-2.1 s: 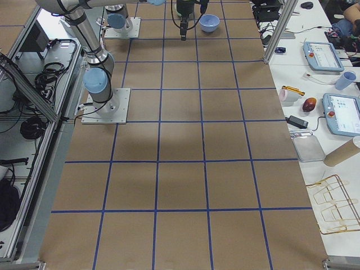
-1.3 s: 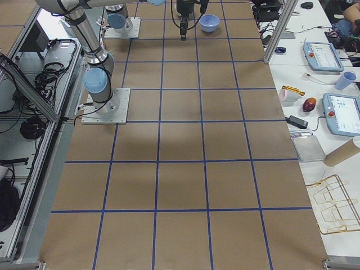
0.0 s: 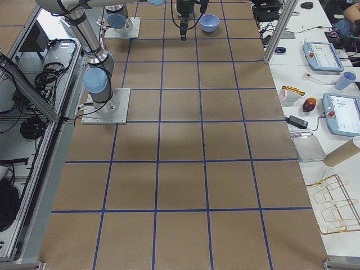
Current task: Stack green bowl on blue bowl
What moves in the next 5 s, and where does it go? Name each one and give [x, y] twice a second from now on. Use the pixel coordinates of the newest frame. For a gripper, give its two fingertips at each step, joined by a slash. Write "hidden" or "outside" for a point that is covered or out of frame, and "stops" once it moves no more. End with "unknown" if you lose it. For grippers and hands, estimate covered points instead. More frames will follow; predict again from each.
robot's left gripper: outside outside outside outside outside outside outside outside/[184, 2] [182, 1]/[183, 6] [182, 2]/[182, 7] [181, 4]/[181, 8]

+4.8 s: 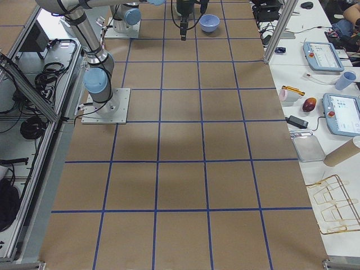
green bowl: [184, 11] [184, 11] [184, 11] [184, 11] [183, 10] [182, 9] hidden hidden hidden hidden [208, 3]
robot's left gripper: [182, 3]/[182, 8] [180, 4]/[180, 9] [179, 6]/[179, 10] [179, 8]/[179, 10] [179, 9]/[179, 9] [179, 9]/[179, 9] [181, 8]/[181, 8] [183, 3]/[183, 3] outside outside [201, 3]/[202, 3]

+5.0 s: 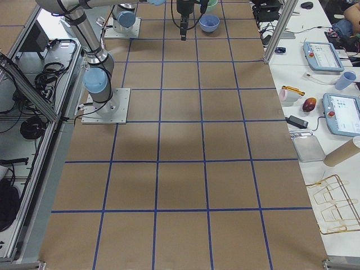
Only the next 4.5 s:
green bowl: [208, 3] [209, 6] [211, 9] [211, 13] [210, 16] stops
robot's left gripper: [202, 4]/[202, 4] [206, 9]/[206, 9] [206, 11]/[206, 11] [206, 12]/[206, 12] [205, 9]/[208, 12] [207, 4]/[209, 8] outside/[205, 3] outside outside outside

